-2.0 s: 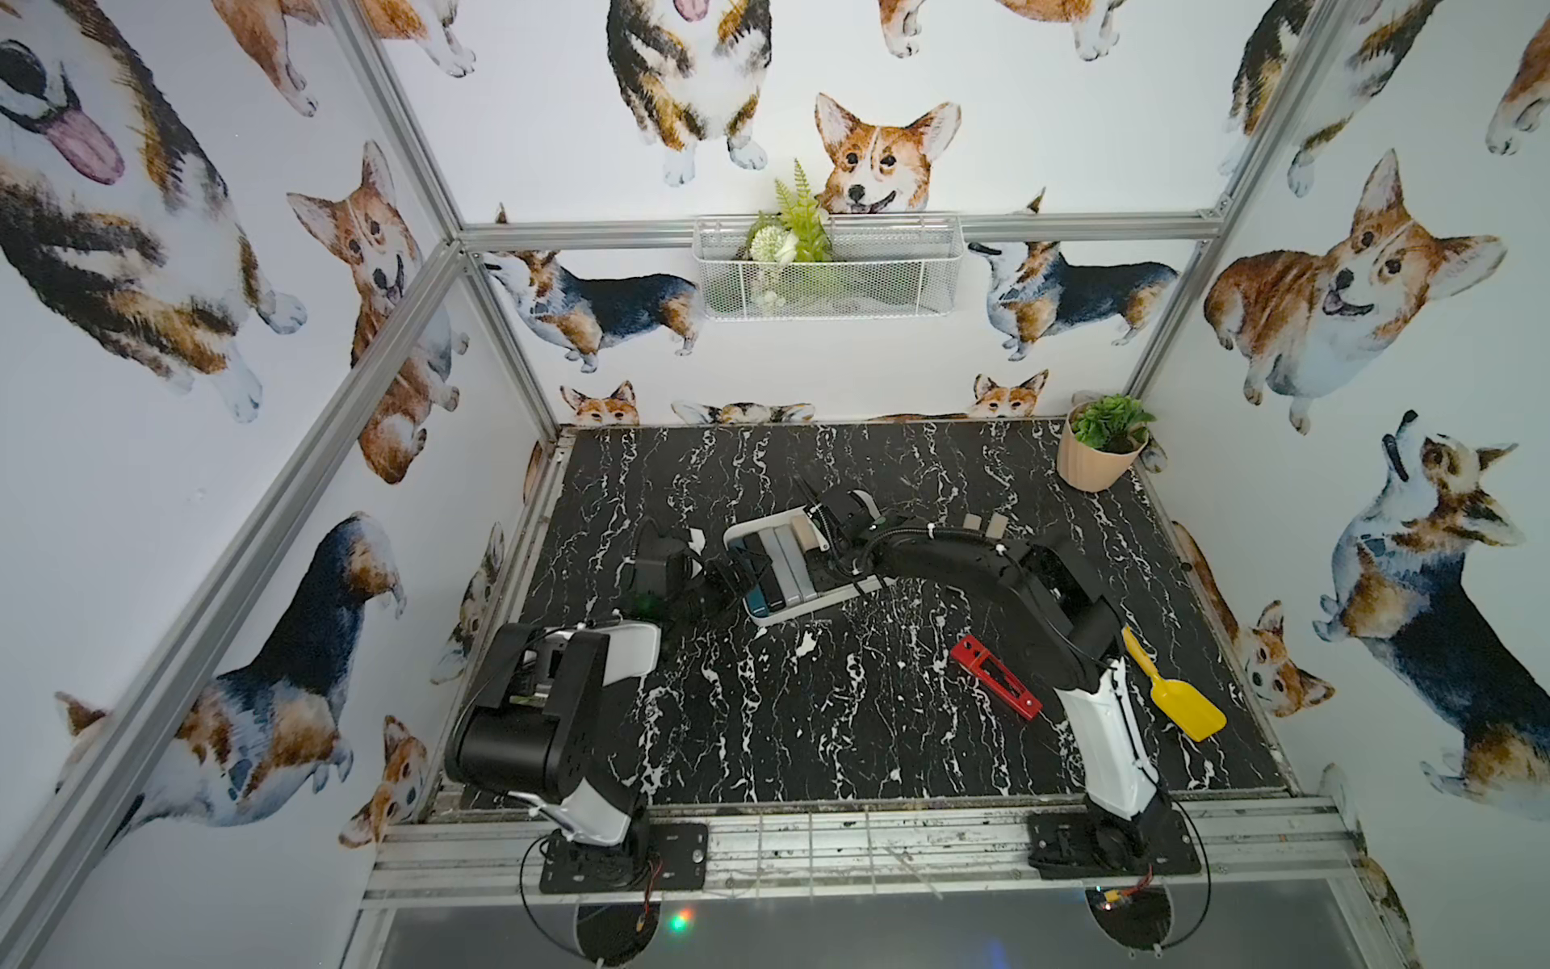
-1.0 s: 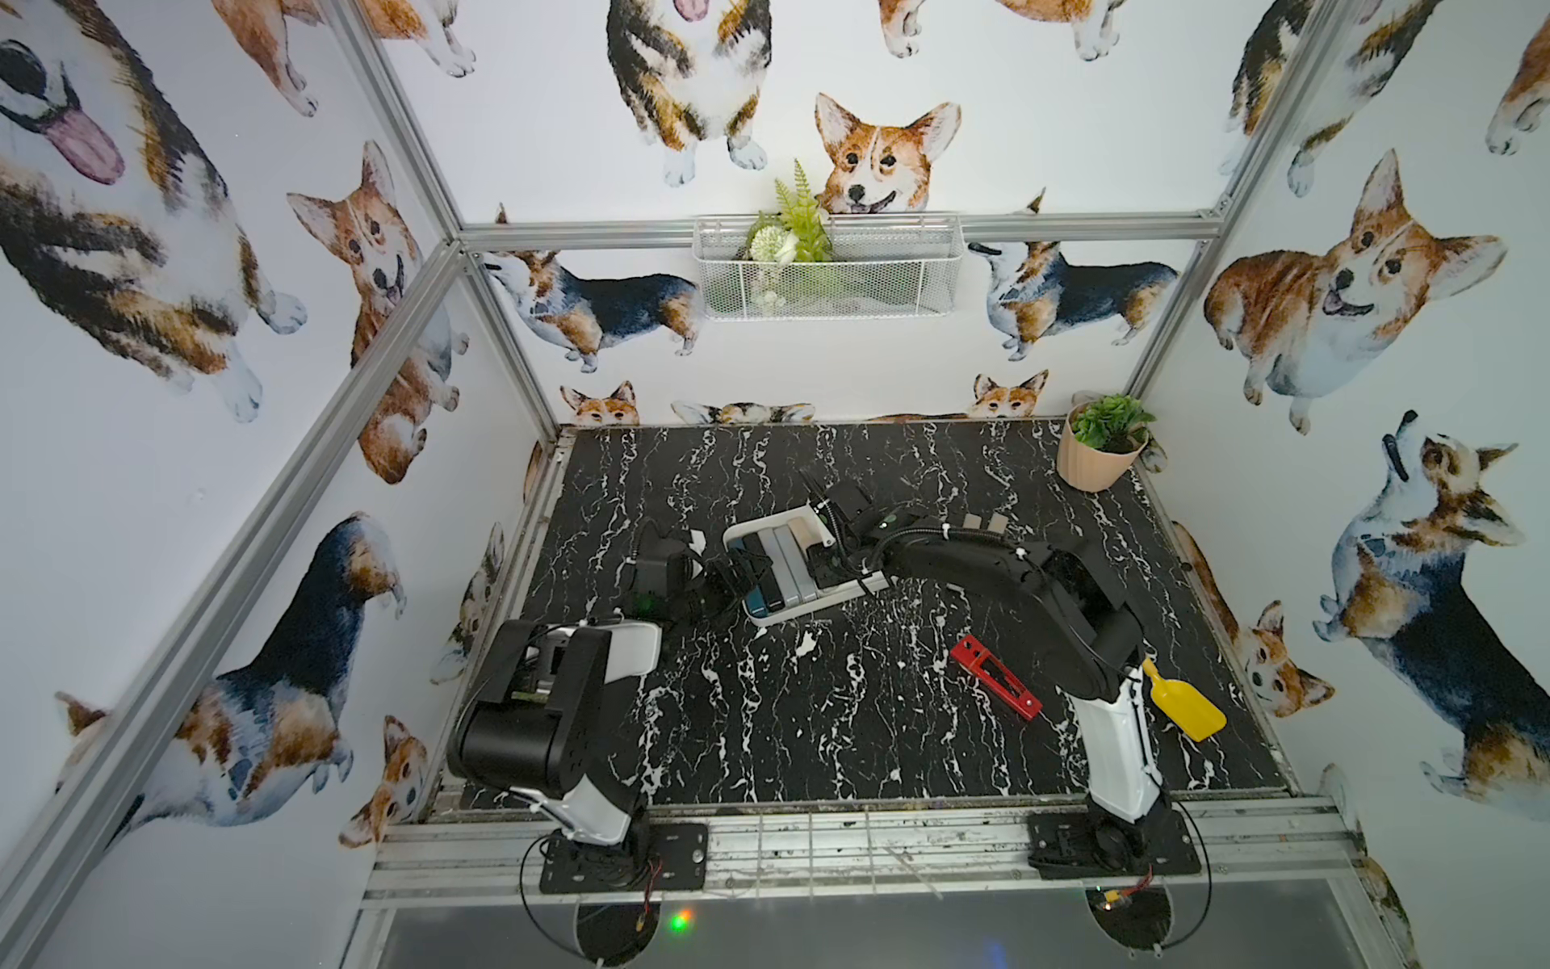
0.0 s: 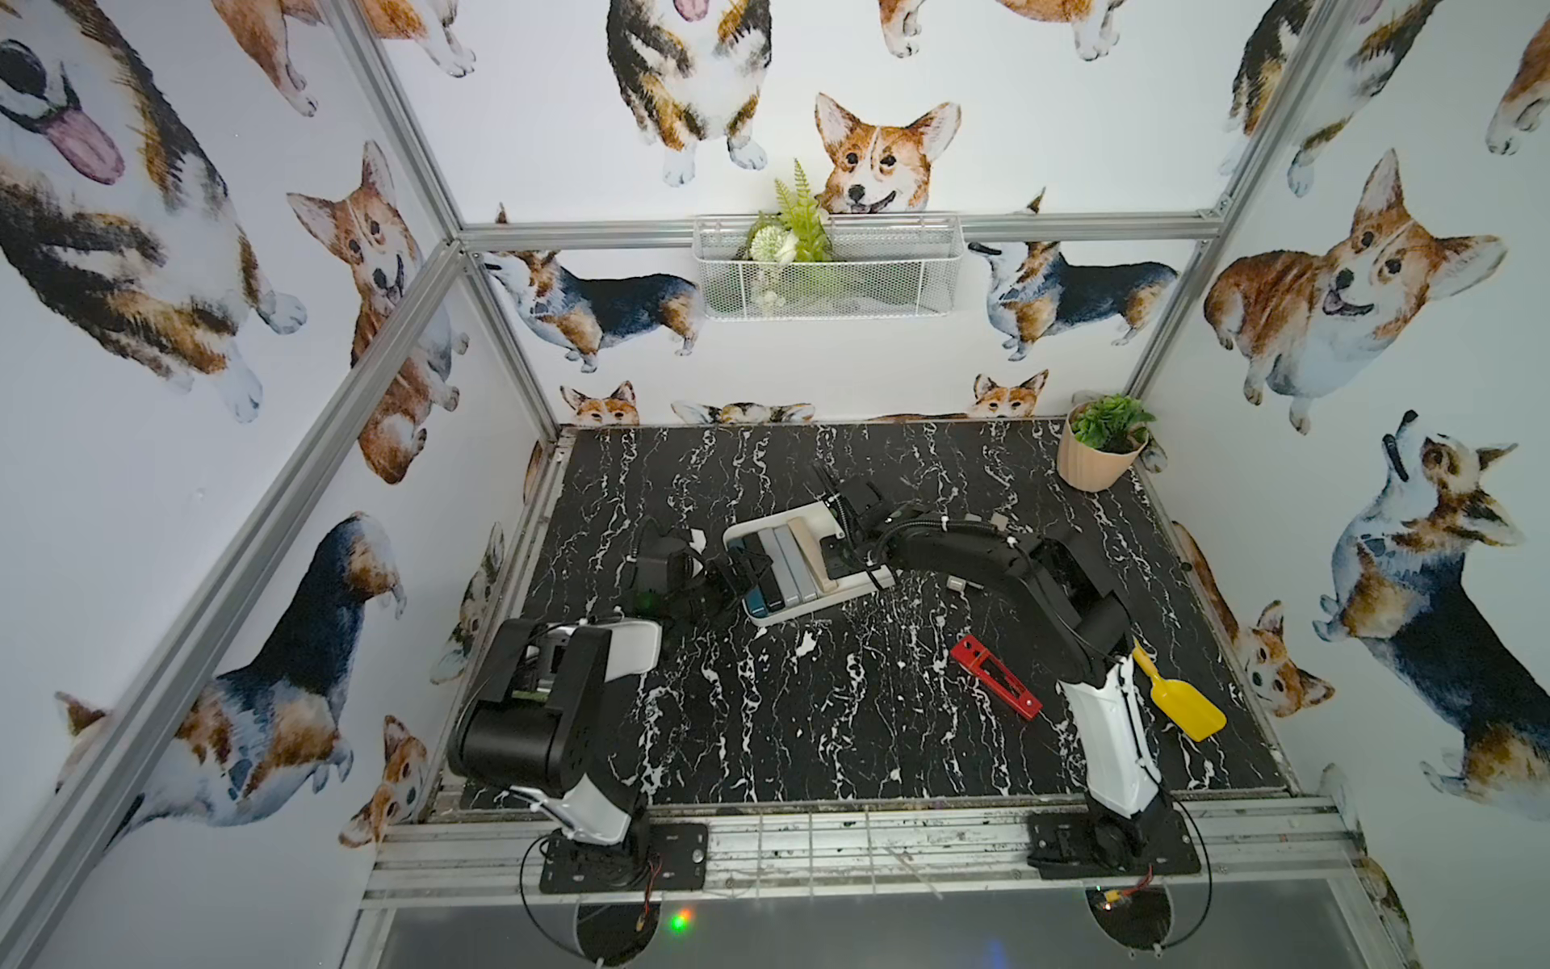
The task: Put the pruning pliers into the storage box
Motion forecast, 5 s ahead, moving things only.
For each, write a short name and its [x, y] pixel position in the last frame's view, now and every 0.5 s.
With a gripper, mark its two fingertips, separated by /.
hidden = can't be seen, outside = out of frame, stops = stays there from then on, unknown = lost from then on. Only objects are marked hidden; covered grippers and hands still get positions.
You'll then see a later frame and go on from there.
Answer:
left gripper: [741, 569]/[748, 589] [741, 569]/[748, 589] [744, 555]/[751, 574] [740, 555]/[747, 575] [728, 577]/[735, 597] [728, 585]/[735, 605] [731, 586]/[738, 606] [742, 581]/[749, 600] [756, 578]/[763, 598] [769, 577]/[776, 597] [777, 577]/[785, 596]
right gripper: [821, 550]/[836, 543] [816, 550]/[831, 543] [842, 538]/[858, 531] [889, 534]/[909, 529] [944, 545]/[969, 546] stops

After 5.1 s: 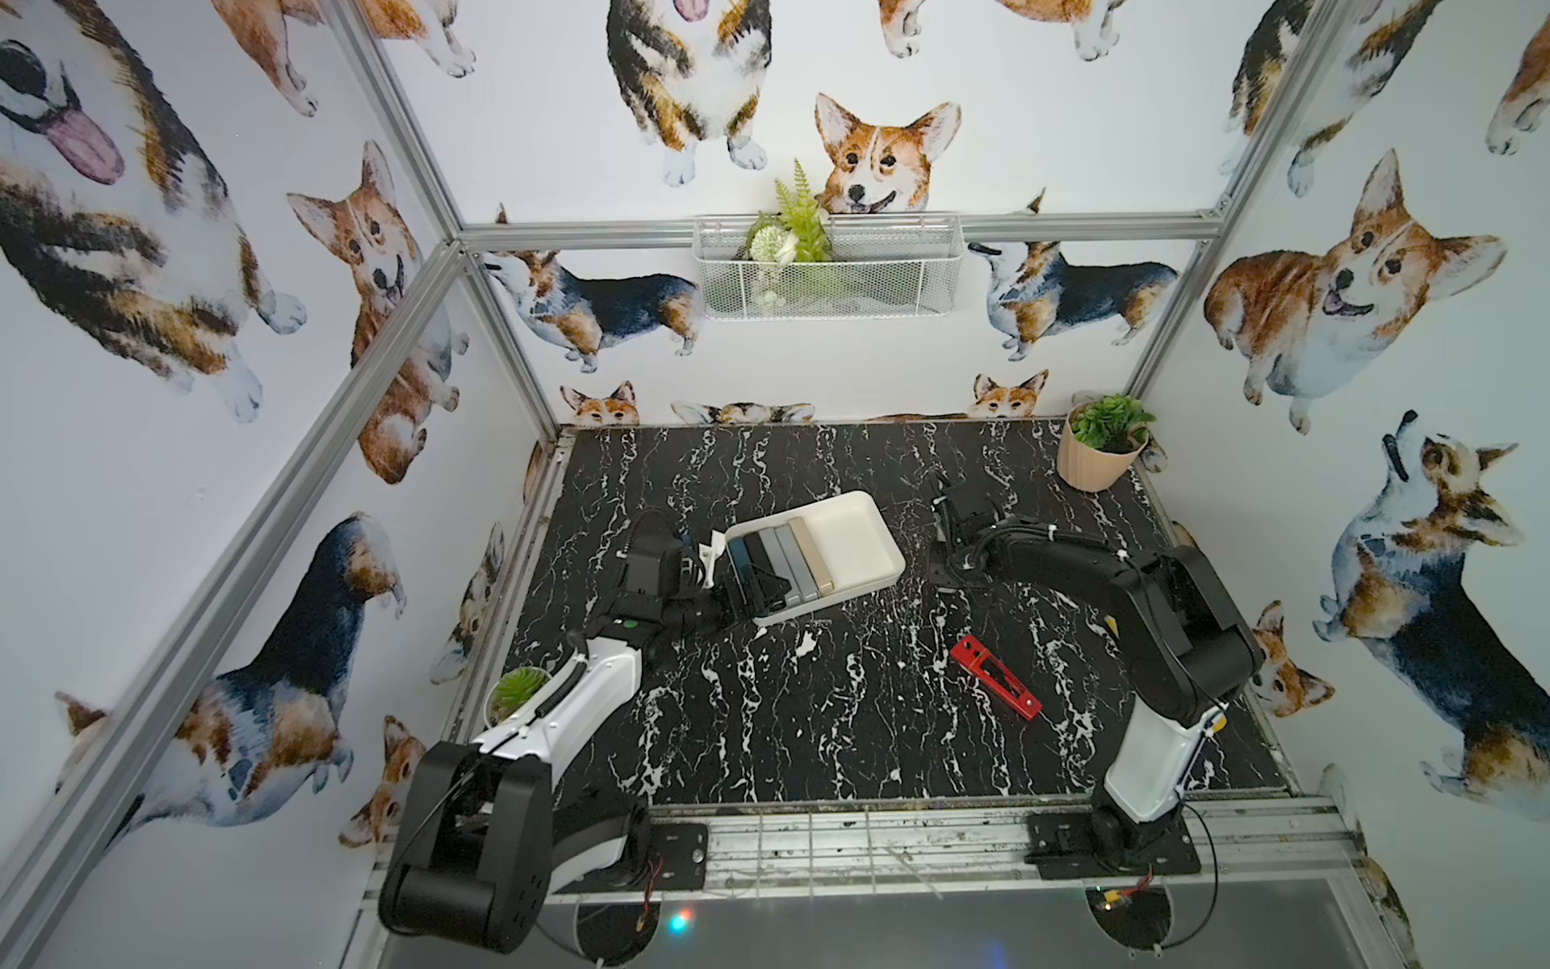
beige pruning pliers: [954, 547] [942, 535] [915, 521] [882, 513] [854, 522] [843, 531] [837, 539] [830, 546] stops
right gripper: [945, 550]/[964, 552] [932, 543]/[952, 543] [908, 531]/[925, 528] [875, 525]/[892, 520] [849, 531]/[866, 526] [838, 538]/[855, 533] [832, 544]/[849, 538] [825, 550]/[842, 543] stops

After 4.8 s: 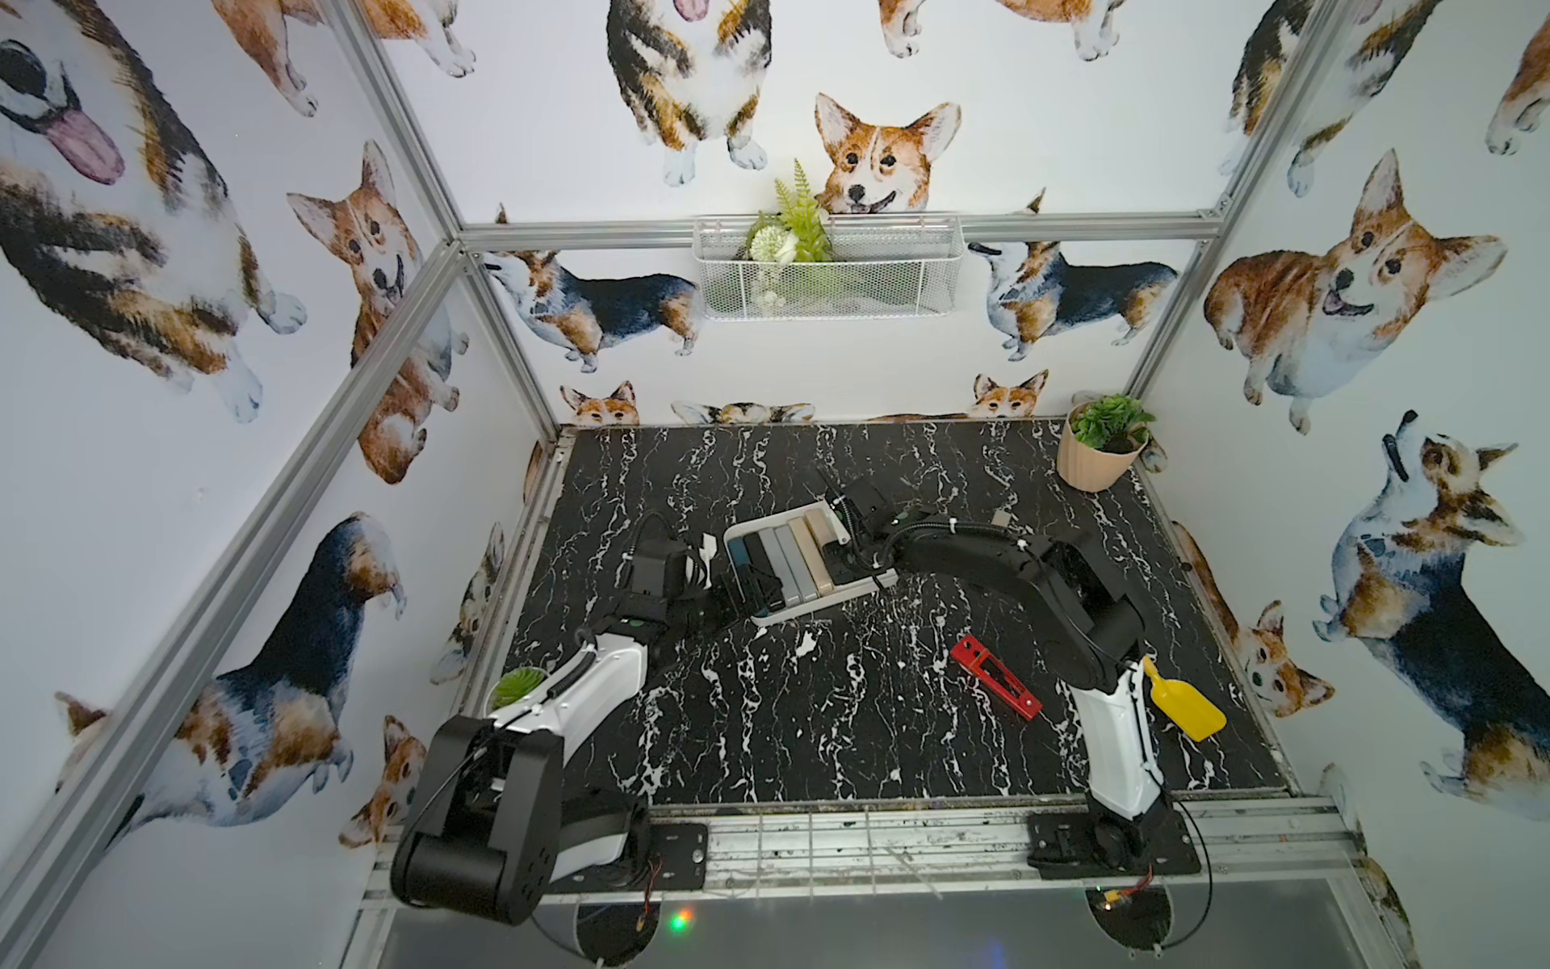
right gripper: [821, 552]/[838, 545] [821, 552]/[840, 545] [823, 548]/[842, 541] [829, 542]/[849, 534] [838, 531]/[854, 525] [835, 528]/[848, 523] [828, 531]/[840, 526] [831, 526]/[843, 522] [865, 513]/[880, 509] [915, 505]/[933, 504] [958, 519]/[981, 522]

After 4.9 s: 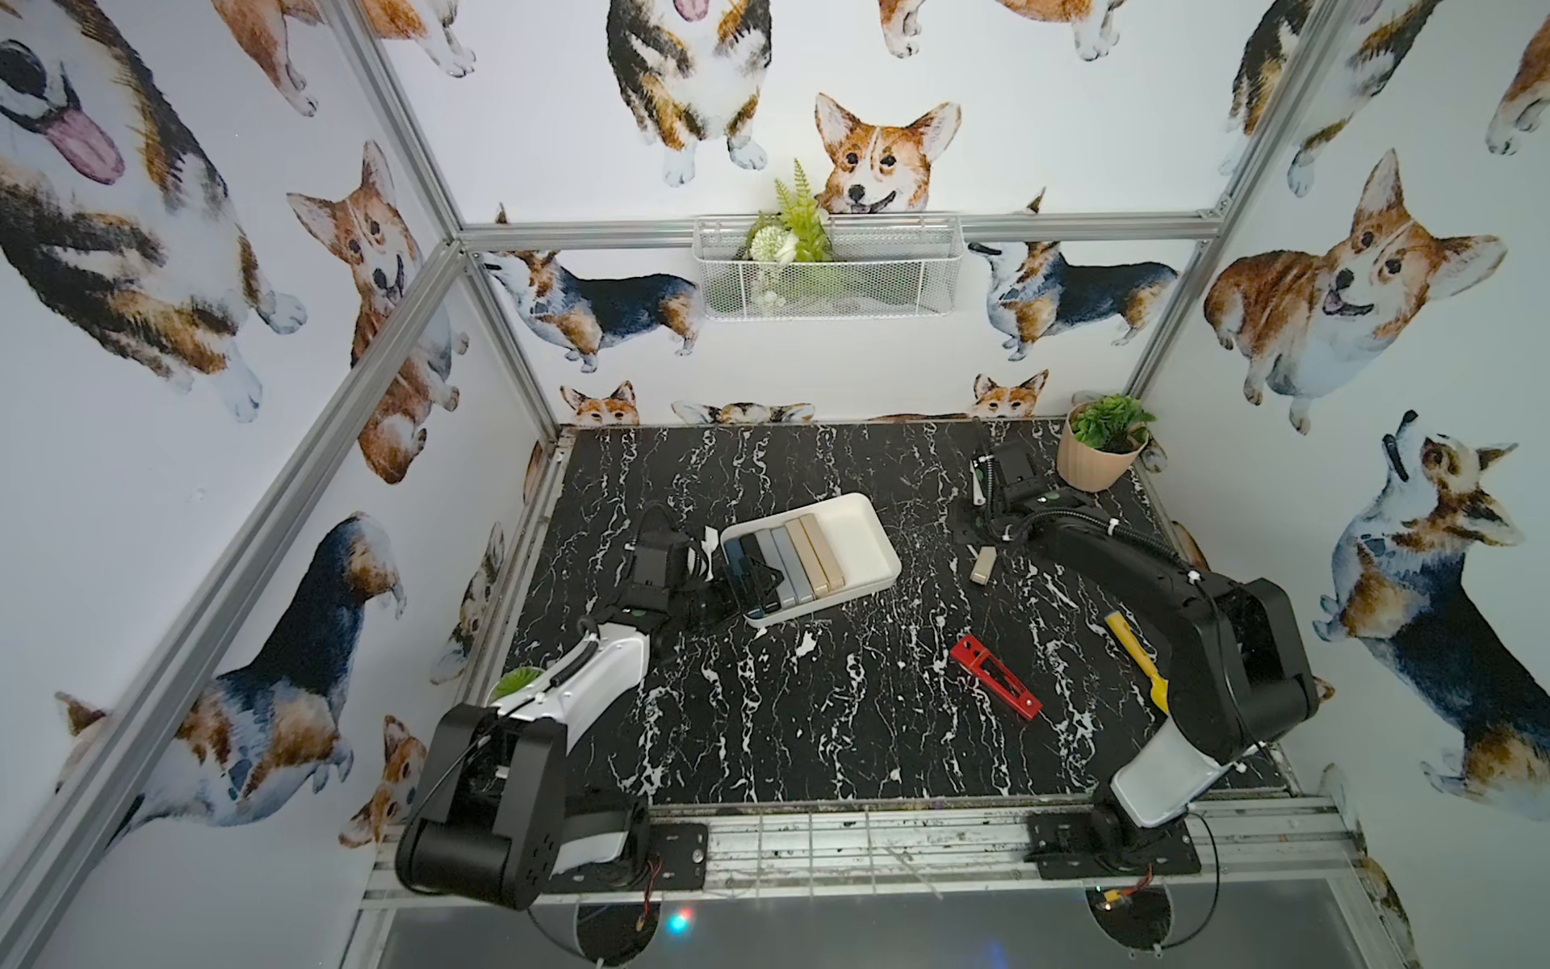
beige pruning pliers: [991, 547] [991, 547] [991, 547] [991, 547] [991, 547] [988, 545] [982, 539] [973, 531] [949, 519] [923, 511] [892, 512]
right gripper: [952, 514]/[974, 516] [976, 533]/[1000, 538] [975, 541]/[1003, 546] [975, 546]/[1001, 550] [977, 547]/[999, 552] [977, 546]/[996, 549] [972, 542]/[991, 544] [963, 537]/[983, 537] [942, 529]/[959, 529] [916, 523]/[935, 521] [887, 524]/[904, 520]

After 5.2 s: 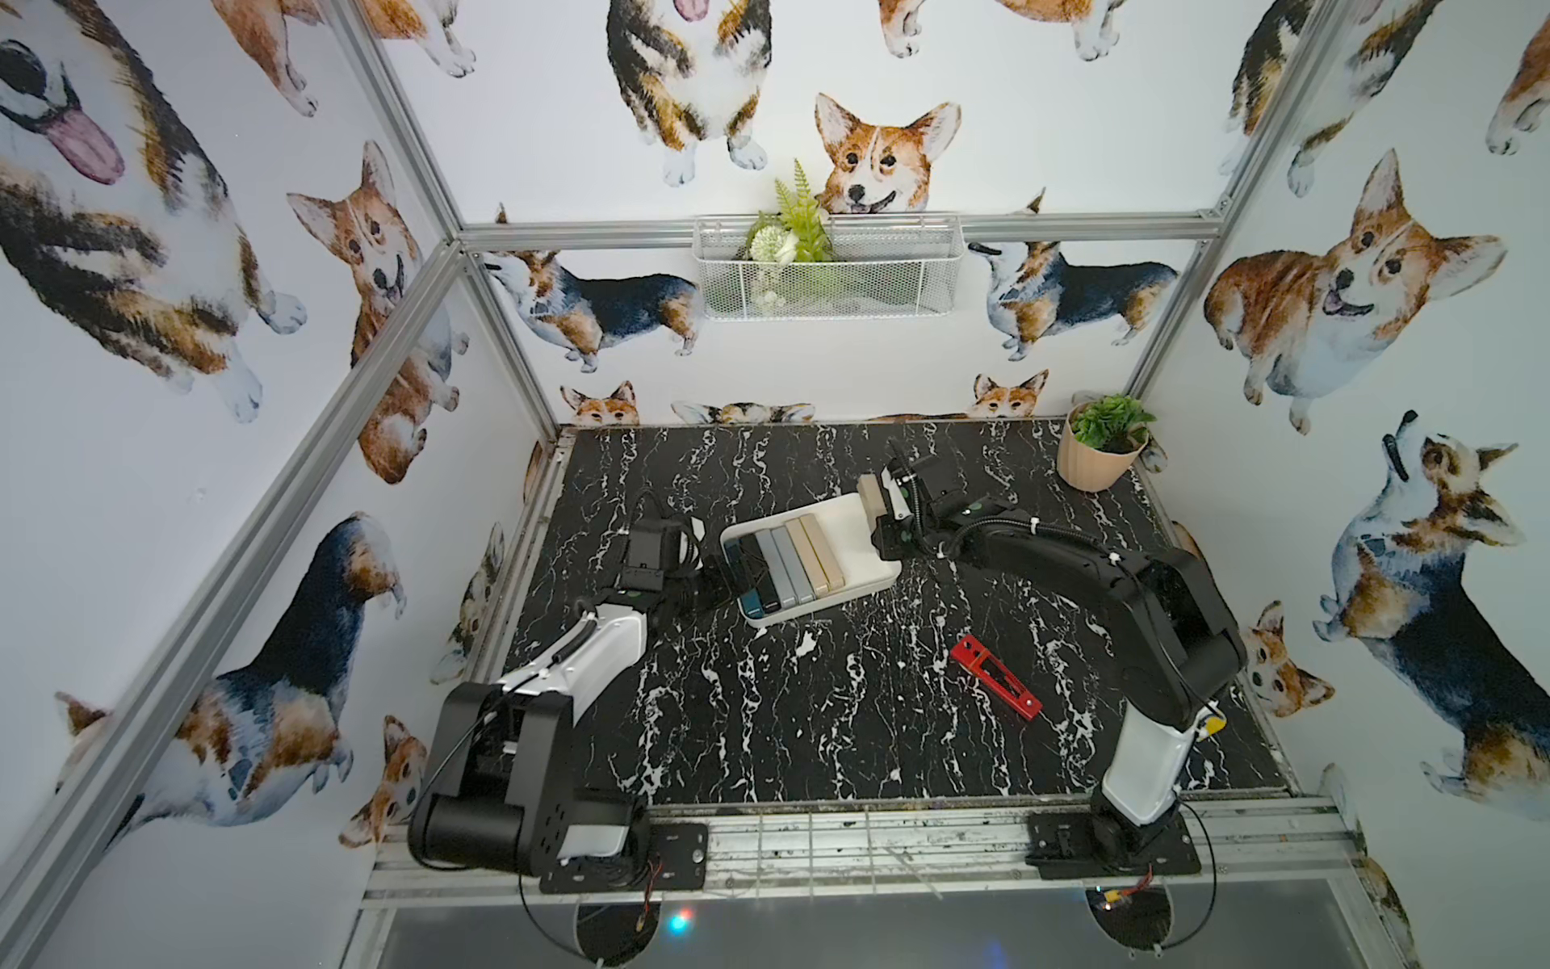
beige pruning pliers: [879, 514] [867, 521] [855, 530] [845, 539] stops
right gripper: [874, 526]/[891, 521] [862, 531]/[879, 526] [850, 537]/[867, 532] [840, 543]/[857, 538] [838, 545]/[855, 540] [836, 546]/[853, 540] [834, 547]/[851, 540] [834, 546]/[851, 539] [835, 543]/[853, 536] [835, 541]/[855, 533] [843, 534]/[861, 529]

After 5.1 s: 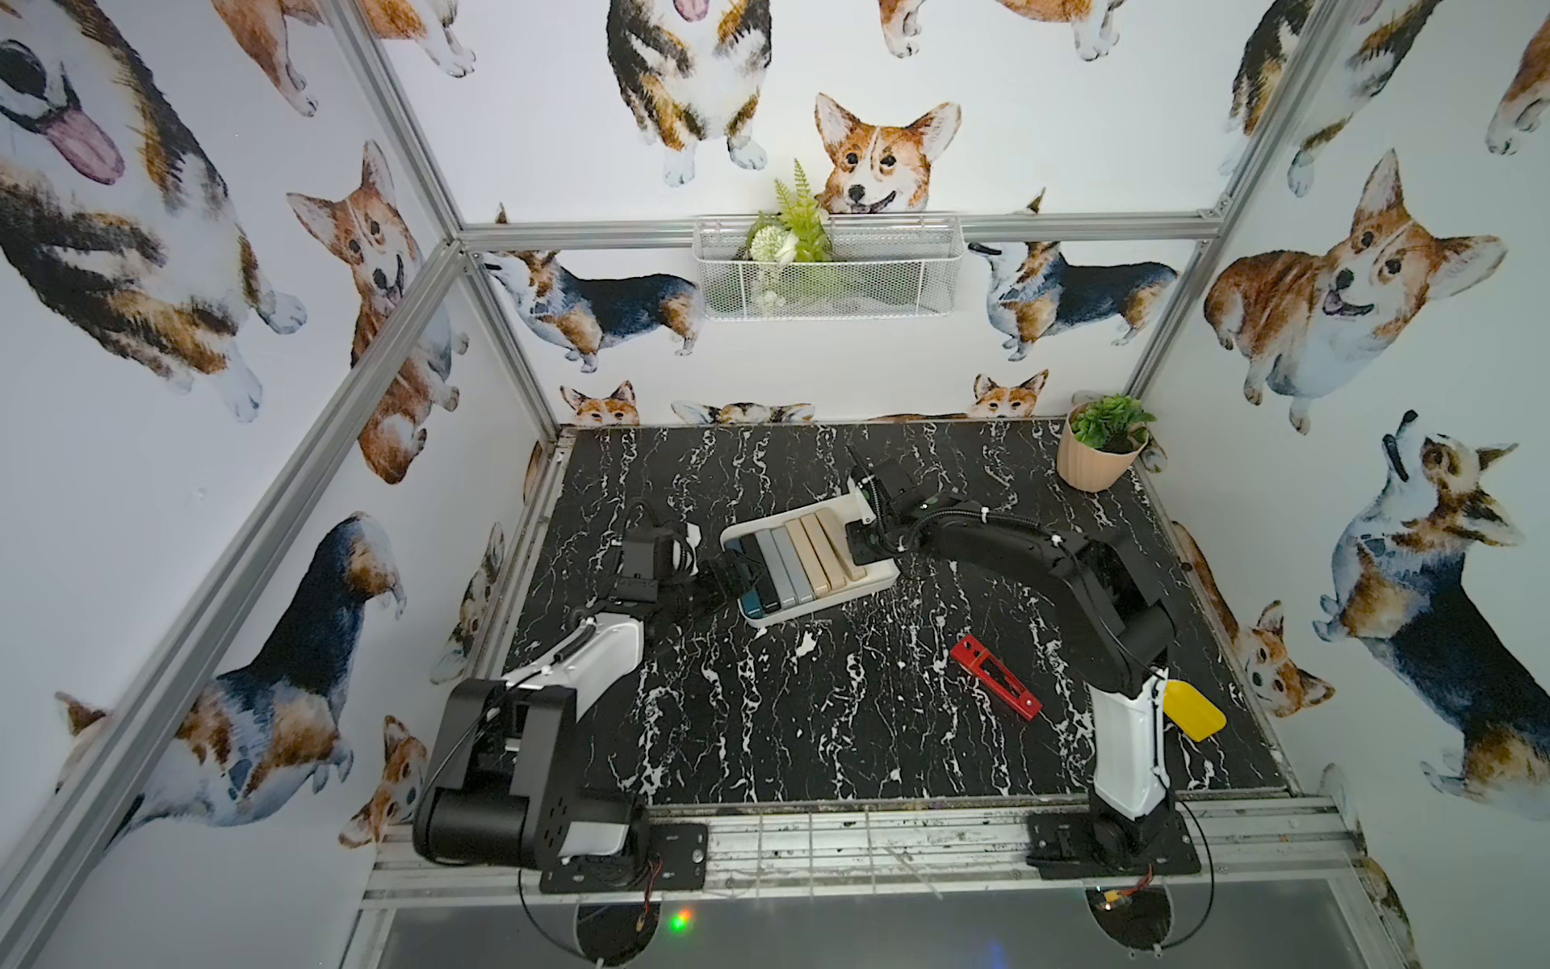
right gripper: [845, 533]/[862, 528] [852, 533]/[867, 528] [850, 533]/[864, 528] [848, 533]/[860, 528] [846, 531]/[858, 526] [844, 529]/[856, 524] [846, 527]/[858, 522] [855, 523]/[867, 518] [881, 560]/[895, 553] [935, 596]/[951, 589] [964, 615]/[981, 608]

